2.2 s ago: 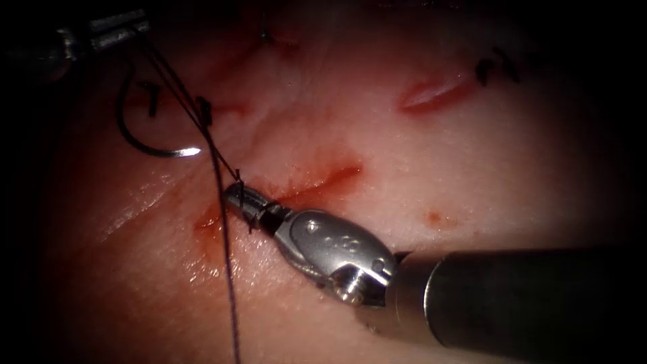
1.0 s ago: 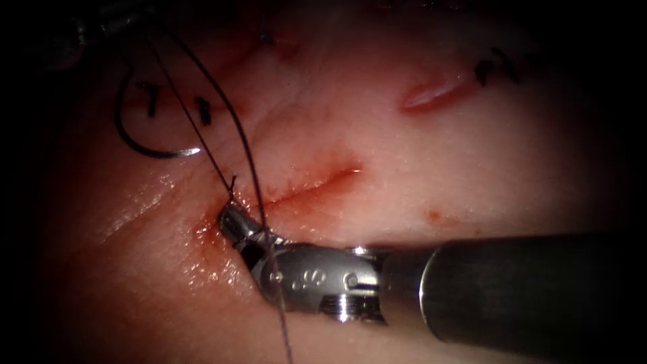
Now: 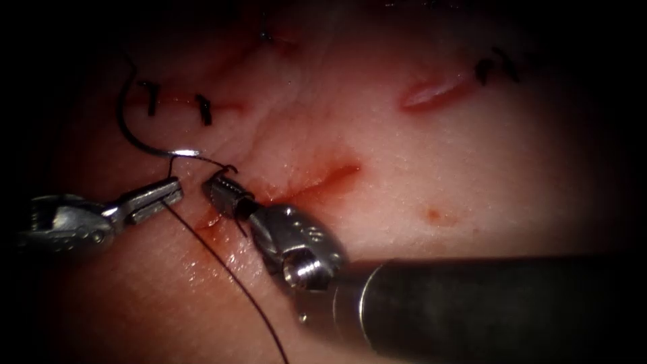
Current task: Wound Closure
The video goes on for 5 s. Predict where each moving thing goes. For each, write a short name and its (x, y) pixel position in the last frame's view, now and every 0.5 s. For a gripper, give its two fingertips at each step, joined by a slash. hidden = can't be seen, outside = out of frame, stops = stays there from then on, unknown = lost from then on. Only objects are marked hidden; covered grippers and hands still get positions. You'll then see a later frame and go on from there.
black suture thread: (210, 231) (220, 230) (230, 205) (250, 174) (298, 163) (301, 173) (302, 179) (300, 182) (297, 184) stops
left gripper: (177, 181)/(182, 195) (186, 169)/(190, 184) (172, 100)/(177, 115) (154, 5)/(159, 19) outside outside outside outside (235, 44)/(241, 51) (229, 43)/(236, 51) (223, 43)/(230, 51)
right gripper: (205, 185)/(215, 175) (215, 230)/(223, 222) (244, 232)/(252, 223) (233, 249)/(241, 239) (223, 258)/(231, 249) (236, 287)/(245, 278) (236, 296)/(245, 286) (225, 291)/(235, 282) (223, 288)/(232, 279) (230, 288)/(240, 279) (238, 288)/(248, 278)

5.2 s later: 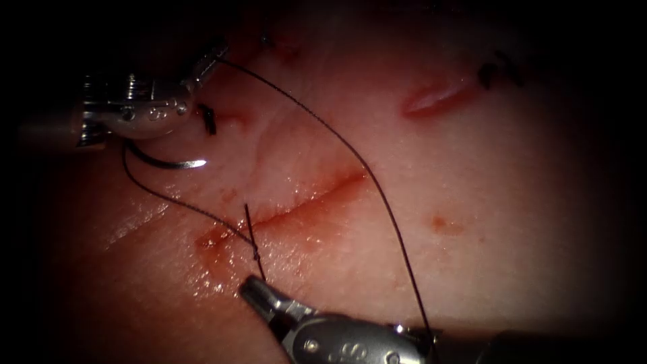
black suture thread: (293, 187) (293, 187) (293, 187) (297, 185) (309, 174) (321, 161) (312, 160) (308, 164) (284, 174) (205, 185) (191, 201)
left gripper: (220, 42)/(227, 51) (221, 42)/(228, 51) (221, 42)/(228, 51) (218, 41)/(225, 48) outside outside outside outside (222, 0)/(227, 8) (211, 43)/(215, 54) (195, 127)/(198, 140)
right gripper: (242, 288)/(251, 278) (238, 288)/(247, 278) (234, 288)/(243, 278) (237, 287)/(246, 277) (239, 283)/(248, 273) (239, 275)/(247, 266) (238, 265)/(246, 256) (236, 272)/(245, 262) (221, 320)/(246, 274) (272, 341)/(286, 288) (242, 281)/(248, 255)

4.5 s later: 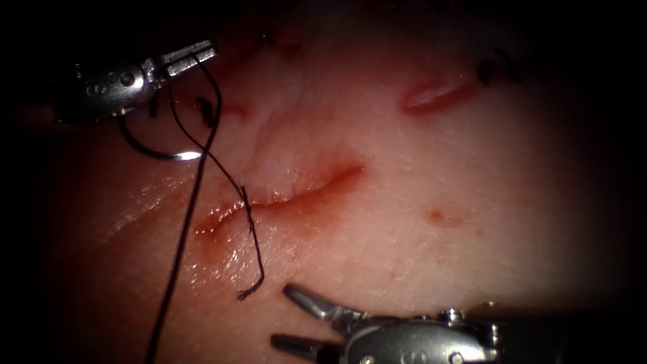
black suture thread: (205, 185) (191, 201) (184, 215) (189, 226) (194, 227) (194, 232) (192, 238) (193, 238) (195, 239) (199, 242) (212, 242)
left gripper: (211, 43)/(215, 54) (195, 127)/(198, 140) (192, 207)/(192, 221) (198, 257)/(197, 271) (200, 255)/(199, 269) (191, 226)/(190, 236) (190, 196)/(189, 206) (197, 190)/(196, 201) (196, 197)/(195, 208) (192, 210)/(191, 221) (202, 251)/(201, 262)
right gripper: (272, 341)/(286, 288) (242, 281)/(248, 255) (197, 231)/(198, 220) (134, 195)/(135, 185) (105, 176)/(105, 165) (132, 192)/(129, 181) (189, 227)/(183, 218) (230, 273)/(213, 254) (253, 298)/(217, 269) (248, 296)/(221, 277) (236, 262)/(228, 255)

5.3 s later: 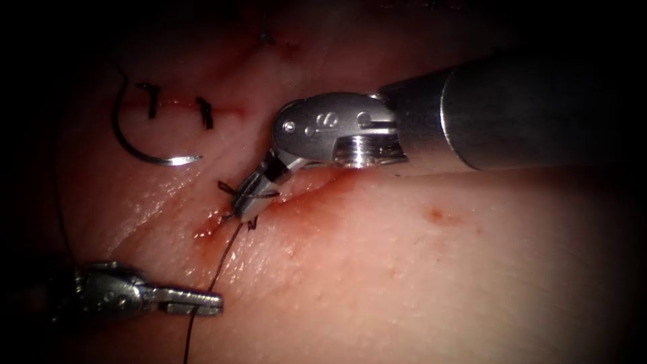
black suture thread: (227, 241) (249, 236) (249, 239) (250, 243) (246, 244) (243, 247) (244, 256) (245, 270) (215, 255) (199, 230) (207, 212)
left gripper: (222, 299)/(220, 310) outside outside outside outside outside outside (131, 354)/(127, 363) (144, 240)/(140, 259) (192, 147)/(189, 166) (245, 110)/(244, 125)
right gripper: (241, 219)/(234, 212) (254, 198)/(246, 190) (244, 187)/(237, 179) (234, 176)/(228, 167) (226, 170)/(221, 161) (224, 176)/(219, 167) (235, 175)/(228, 148) (251, 171)/(242, 112) (250, 176)/(249, 137) (224, 197)/(225, 181) (200, 216)/(201, 205)

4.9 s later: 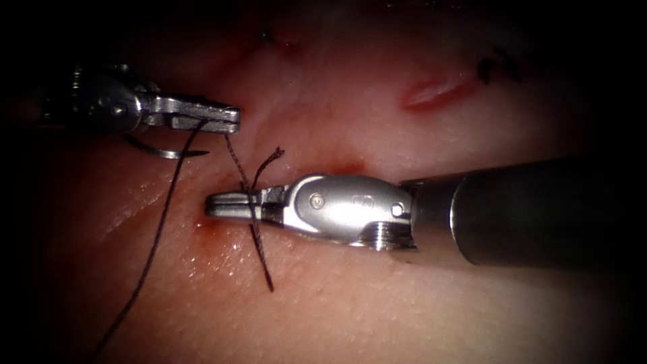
black suture thread: (204, 212) (214, 213) (222, 217) (233, 218) (241, 221) (248, 224) (251, 230) (253, 235) (251, 235) (250, 236) (235, 229)
left gripper: (240, 113)/(238, 128) (248, 115)/(248, 129) (240, 149)/(240, 162) (248, 191)/(248, 203) (253, 217)/(253, 229) (257, 232)/(257, 244) (266, 241)/(266, 254) (268, 249)/(267, 262) (267, 251)/(266, 264) (266, 254)/(265, 267) (248, 222)/(247, 235)
right gripper: (206, 211)/(207, 200) (196, 216)/(198, 205) (214, 189)/(217, 178) (224, 152)/(230, 143) (233, 147)/(252, 133) (242, 164)/(282, 142) (229, 171)/(270, 151) (240, 187)/(279, 165) (242, 178)/(268, 163) (244, 169)/(256, 161) (243, 166)/(251, 159)

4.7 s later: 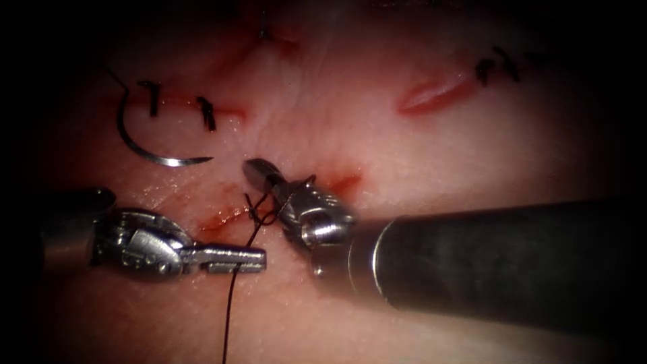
curved suture needle: (147, 146) (146, 144) (146, 143) (155, 130) (166, 120) stops
black suture thread: (250, 237) (226, 223) (202, 210) (186, 176) (182, 139) (184, 128) (187, 131) (187, 143) (187, 155) stops
left gripper: (266, 255)/(265, 268) (236, 200)/(235, 213) (205, 145)/(205, 158) (198, 88)/(198, 98) (196, 25)/(197, 30) outside outside outside (189, 0)/(192, 2) stops
right gripper: (245, 166)/(252, 160) (243, 166)/(250, 159) (240, 167)/(248, 158) (234, 183)/(243, 173) (236, 206)/(245, 196) (240, 218)/(248, 209) (239, 224)/(247, 216) (243, 242)/(260, 206) (248, 260)/(274, 196) (252, 236)/(274, 176) (256, 227)/(262, 218)

